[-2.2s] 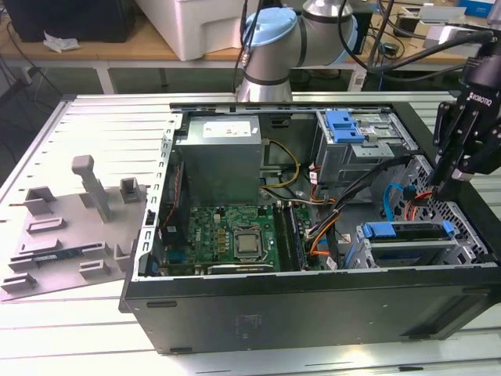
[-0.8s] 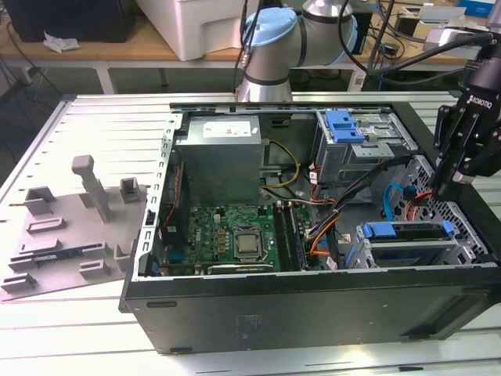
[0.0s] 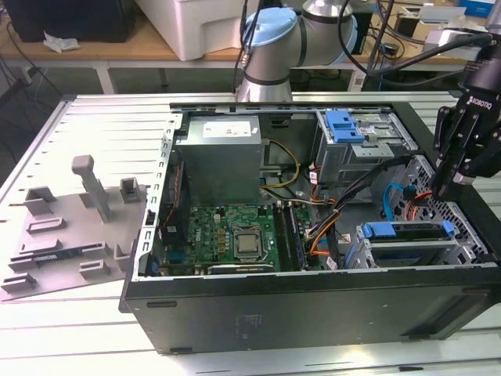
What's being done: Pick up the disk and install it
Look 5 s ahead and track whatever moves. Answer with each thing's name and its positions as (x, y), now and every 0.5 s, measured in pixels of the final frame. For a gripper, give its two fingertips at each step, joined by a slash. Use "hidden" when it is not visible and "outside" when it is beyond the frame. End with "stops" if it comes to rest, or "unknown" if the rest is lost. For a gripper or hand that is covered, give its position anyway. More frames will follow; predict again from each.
black power connector with red and orange wires: (431, 199) (430, 199) (429, 199) (428, 200) (425, 200) (422, 200) stops
gripper: (441, 187)/(450, 195) (442, 190)/(446, 193) (441, 190)/(444, 192) (439, 190)/(442, 192) (435, 190)/(437, 193) (431, 190)/(434, 192) stops

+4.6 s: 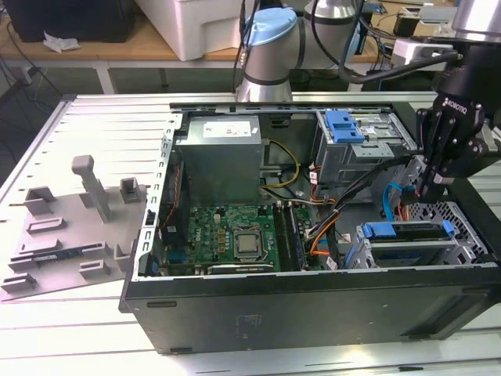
black power connector with red and orange wires: (420, 201) (420, 203) (420, 205) (420, 207) (420, 208) (420, 208) (421, 209) (422, 211) stops
gripper: (430, 191)/(432, 194) (427, 192)/(430, 195) (428, 197)/(431, 200) (428, 200)/(431, 204) (429, 202)/(431, 205) (429, 202)/(431, 205) (430, 205)/(433, 208) (431, 205)/(433, 209) stops

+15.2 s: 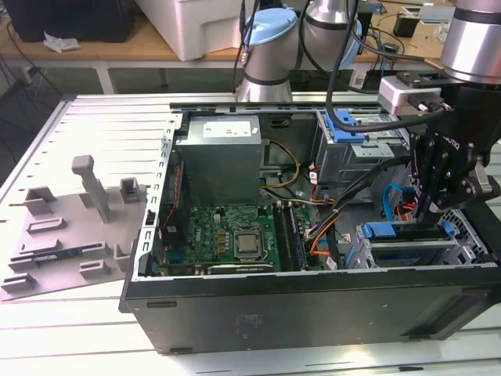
gripper: (426, 215)/(429, 218) (426, 215)/(429, 219) (426, 216)/(429, 219) (426, 216)/(428, 220) (425, 217)/(428, 221) (425, 218)/(427, 221) (425, 218)/(427, 221) (424, 218)/(427, 222) (419, 209)/(434, 229) (421, 206)/(436, 226) (423, 202)/(439, 222)

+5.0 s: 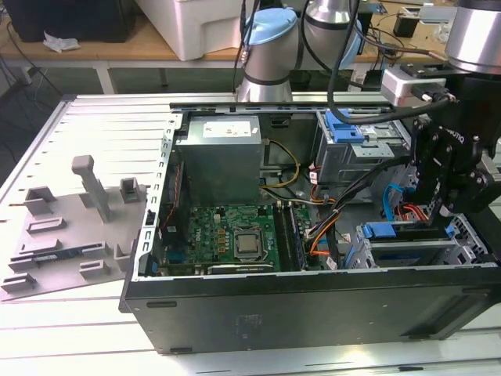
gripper: (423, 202)/(439, 222) (428, 195)/(445, 215) (431, 190)/(448, 210) (430, 190)/(448, 210) (430, 190)/(448, 210) (430, 190)/(447, 210) (430, 190)/(447, 210) (428, 188)/(445, 208) (424, 185)/(441, 204) (419, 183)/(434, 202) (414, 181)/(428, 200)

